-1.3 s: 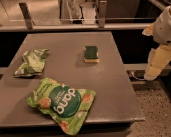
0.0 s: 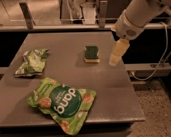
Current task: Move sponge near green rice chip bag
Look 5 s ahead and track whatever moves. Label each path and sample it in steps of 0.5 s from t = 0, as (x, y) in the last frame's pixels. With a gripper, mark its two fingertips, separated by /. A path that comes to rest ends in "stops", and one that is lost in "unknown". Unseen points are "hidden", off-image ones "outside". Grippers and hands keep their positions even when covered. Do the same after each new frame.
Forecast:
robot gripper with yellow fingers: (112, 64)/(111, 29) (105, 63)/(104, 29) (101, 59)/(102, 27) (99, 56)/(103, 25) (96, 57)/(102, 29) (93, 61)/(99, 35) (91, 64)/(96, 43) (89, 66)/(93, 49) (90, 65)/(93, 49) (92, 64)/(94, 48) (94, 62)/(94, 46)

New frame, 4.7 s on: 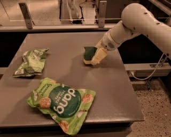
green and yellow sponge: (91, 55) (91, 52) (91, 48) (85, 54) (79, 58) (76, 60) (74, 62) (73, 64) (71, 67) (71, 69) (73, 74)
robot gripper with yellow fingers: (93, 64)/(94, 48) (94, 61)/(94, 44) (96, 58)/(94, 41) (91, 64)/(87, 46) (87, 68)/(81, 49) (85, 70)/(79, 50) (83, 72)/(76, 52) (83, 74)/(74, 54) (82, 77)/(72, 56) (82, 78)/(71, 54) (86, 81)/(71, 47)

